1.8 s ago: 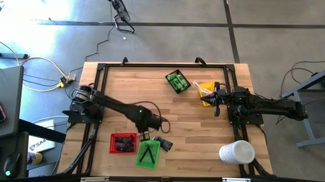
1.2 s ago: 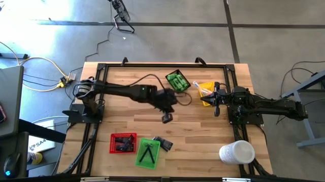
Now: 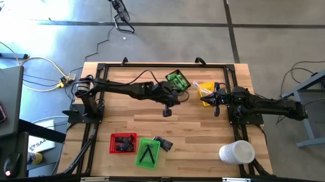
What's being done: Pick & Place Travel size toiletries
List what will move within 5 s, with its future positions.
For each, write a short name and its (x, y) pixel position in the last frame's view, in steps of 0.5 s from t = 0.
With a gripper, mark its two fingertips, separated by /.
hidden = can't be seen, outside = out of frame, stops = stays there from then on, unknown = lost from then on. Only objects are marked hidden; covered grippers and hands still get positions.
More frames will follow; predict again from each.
robot's left gripper: (180, 104)/(180, 104) (171, 101)/(171, 101) (151, 100)/(151, 101) (136, 101)/(136, 101) (128, 102)/(128, 102) (130, 104)/(130, 104) stops
robot's right gripper: (200, 99)/(200, 99) (200, 98)/(200, 98) (201, 94)/(201, 94) (201, 94)/(201, 94) (201, 94)/(201, 94) (201, 93)/(201, 93) (197, 91)/(197, 91) (185, 96)/(185, 96) (174, 105)/(174, 105) (169, 123)/(169, 123) (165, 139)/(165, 139)

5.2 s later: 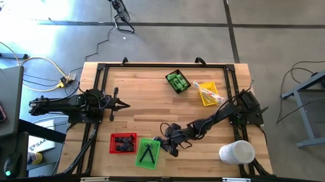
dark toiletry tube: (164, 144) (164, 143) (161, 130) (159, 120) stops
robot's right gripper: (164, 143)/(164, 143) (164, 145)/(164, 145) (161, 133)/(161, 133) (159, 123)/(159, 123) (157, 121)/(157, 121) (157, 111)/(157, 111) (158, 104)/(158, 104) (159, 93)/(159, 93) (158, 100)/(158, 100) (157, 94)/(157, 94) (154, 98)/(154, 98)

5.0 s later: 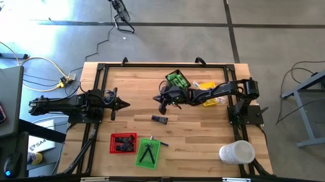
robot's right gripper: (154, 98)/(154, 98) (155, 105)/(155, 105) (155, 106)/(155, 106) (156, 117)/(156, 117) (159, 131)/(159, 131) (165, 137)/(166, 136) (165, 147)/(166, 140) (164, 148)/(165, 142) (164, 145)/(165, 141) (165, 143)/(165, 142) (164, 137)/(164, 137)

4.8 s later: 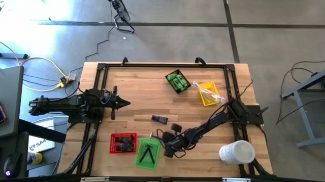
blue-handled razor: (158, 139) (155, 139) (152, 140) (148, 141) (149, 147) (150, 149) stops
robot's right gripper: (165, 140)/(165, 140) (163, 130)/(163, 129) (157, 133)/(157, 132) (157, 140)/(157, 139) (157, 148)/(157, 147) (159, 149)/(159, 146) (160, 151)/(159, 147) (160, 138)/(160, 138) (171, 122)/(171, 122) (179, 119)/(179, 118) (185, 112)/(185, 112)

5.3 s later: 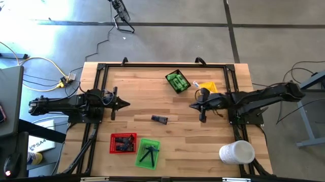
robot's left gripper: (130, 104)/(130, 104) (130, 104)/(130, 104) (130, 104)/(130, 104) (130, 103)/(130, 103) (132, 100)/(132, 100) (142, 100)/(142, 100) (145, 100)/(145, 101) (146, 98)/(146, 105) (146, 98)/(146, 108) (151, 106)/(149, 115) (153, 113)/(151, 122)
robot's right gripper: (190, 107)/(190, 107) (196, 104)/(196, 104) (199, 103)/(199, 103) stops

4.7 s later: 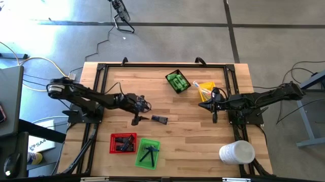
dark toiletry tube: (160, 119) (160, 119) (160, 119) (160, 119) (160, 119) (160, 119) (160, 119) (160, 119) (160, 117) (152, 115) (140, 122)
robot's left gripper: (151, 110)/(149, 119) (153, 114)/(152, 122) (154, 114)/(152, 123) (154, 113)/(153, 122) (155, 113)/(154, 121) (156, 114)/(155, 122) (156, 115)/(155, 121) (155, 116)/(155, 120) (156, 116)/(155, 120) (149, 112)/(148, 116) (136, 118)/(135, 122)

